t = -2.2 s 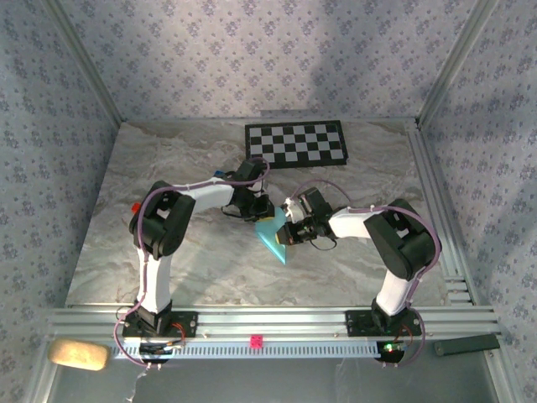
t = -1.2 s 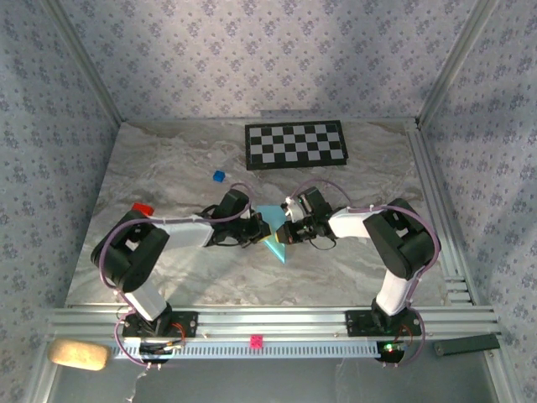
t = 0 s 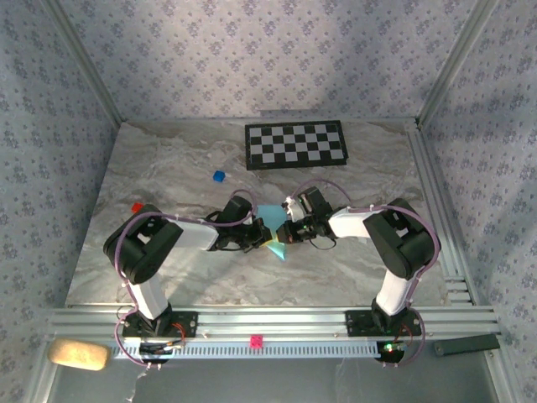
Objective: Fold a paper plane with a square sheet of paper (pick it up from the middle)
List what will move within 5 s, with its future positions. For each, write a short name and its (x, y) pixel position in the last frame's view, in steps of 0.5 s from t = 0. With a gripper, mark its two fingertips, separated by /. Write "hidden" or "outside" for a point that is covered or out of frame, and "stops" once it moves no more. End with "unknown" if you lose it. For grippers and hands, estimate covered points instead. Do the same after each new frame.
robot's right gripper: (276, 238)/(277, 238) (280, 229)/(284, 229) (271, 251)/(271, 251) (273, 254)/(273, 254) (276, 258)/(276, 258) (286, 264)/(286, 265) (274, 250)/(275, 251) (278, 254)/(279, 254) stops

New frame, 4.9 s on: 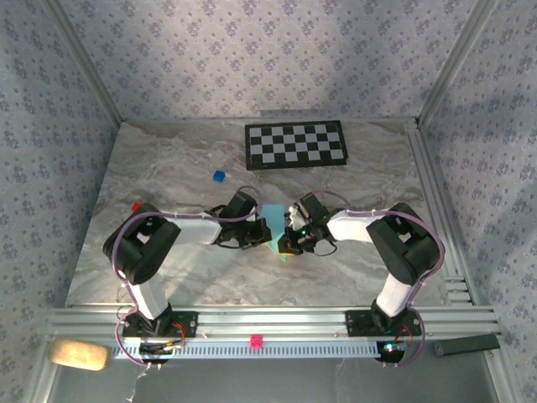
robot's left gripper: (269, 239)/(270, 239) (258, 232)/(258, 232) (249, 222)/(251, 221) (270, 239)/(271, 238) (265, 238)/(266, 238) (257, 234)/(258, 234) (248, 228)/(250, 227) (260, 231)/(262, 231) stops
robot's right gripper: (279, 253)/(279, 253) (279, 252)/(279, 252) (279, 252)/(280, 252) (280, 252)/(280, 252) (280, 252)/(280, 252) (280, 251)/(280, 251) (279, 251)/(280, 251) (280, 251)/(280, 251) (277, 249)/(277, 249) (269, 247)/(269, 247) (284, 255)/(284, 255)

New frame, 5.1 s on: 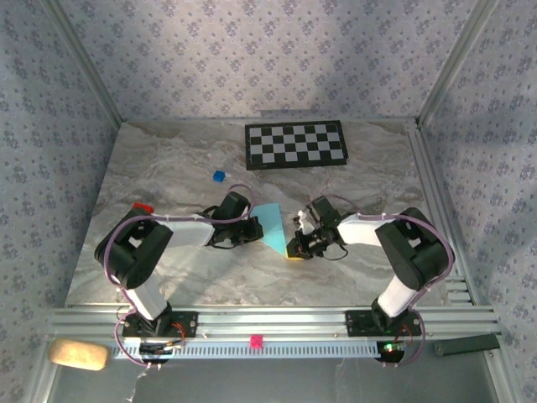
robot's left gripper: (261, 235)/(261, 234) (261, 237)/(263, 236) (244, 229)/(254, 224) (242, 233)/(251, 227) (243, 231)/(253, 223) (251, 227)/(259, 220) (256, 222)/(258, 221) (264, 224)/(266, 222) (267, 218)/(270, 214) stops
robot's right gripper: (287, 256)/(287, 256) (292, 241)/(297, 242) (279, 235)/(286, 236) (279, 234)/(282, 234) (282, 230)/(283, 230) (282, 229)/(283, 229) (284, 230)/(288, 231) (293, 235)/(304, 233) (285, 250)/(294, 240) (286, 245)/(292, 238) (286, 244)/(291, 239)

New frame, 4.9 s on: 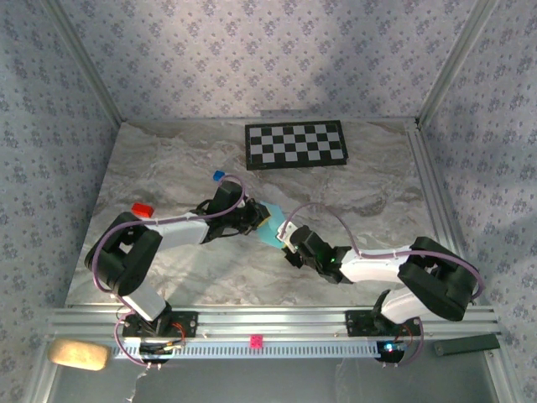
light blue folded paper: (272, 225) (272, 225) (272, 225) (271, 229) (264, 229) stops
robot's left gripper: (268, 217)/(270, 215) (269, 216)/(270, 216) (269, 216)/(270, 216) (268, 217)/(271, 214) (256, 213)/(265, 204) (254, 215)/(258, 211) (262, 220)/(263, 219) stops
robot's right gripper: (286, 244)/(291, 239) (289, 246)/(293, 241) (289, 244)/(292, 241) (290, 243)/(290, 243) (284, 244)/(284, 244) (278, 240)/(278, 240) (275, 241)/(276, 241) stops

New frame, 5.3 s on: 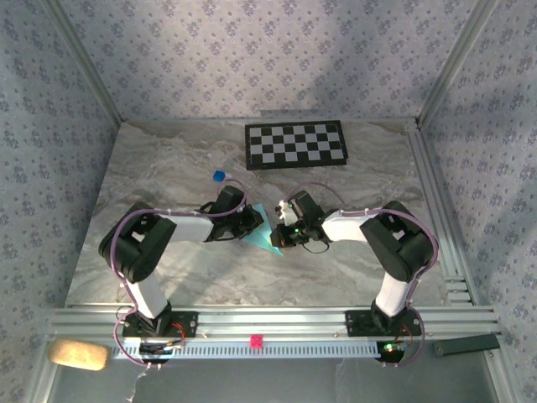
robot's right gripper: (271, 243)/(272, 243) (272, 243)/(272, 243) (274, 245)/(276, 245) (276, 246)/(279, 247) (272, 241)/(275, 242) (274, 245)/(275, 245) (275, 247)/(277, 247) (278, 249)/(278, 249) (280, 251)/(281, 251) stops

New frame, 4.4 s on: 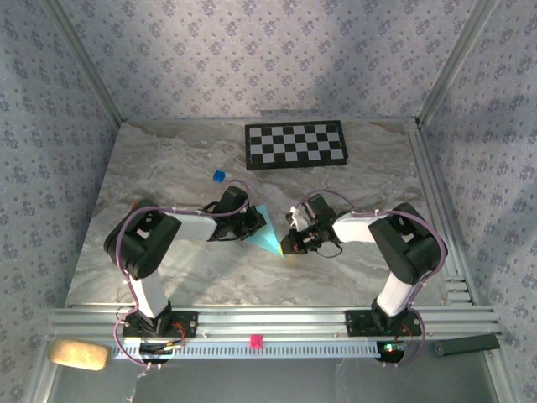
robot's right gripper: (281, 252)/(281, 252) (282, 253)/(282, 253) (282, 254)/(284, 254) (283, 254)/(285, 254) (274, 244)/(274, 244) (274, 248)/(274, 248) (276, 250)/(277, 250) (282, 254)/(283, 254) (282, 248)/(282, 248) (270, 239)/(270, 239) (273, 242)/(273, 242)

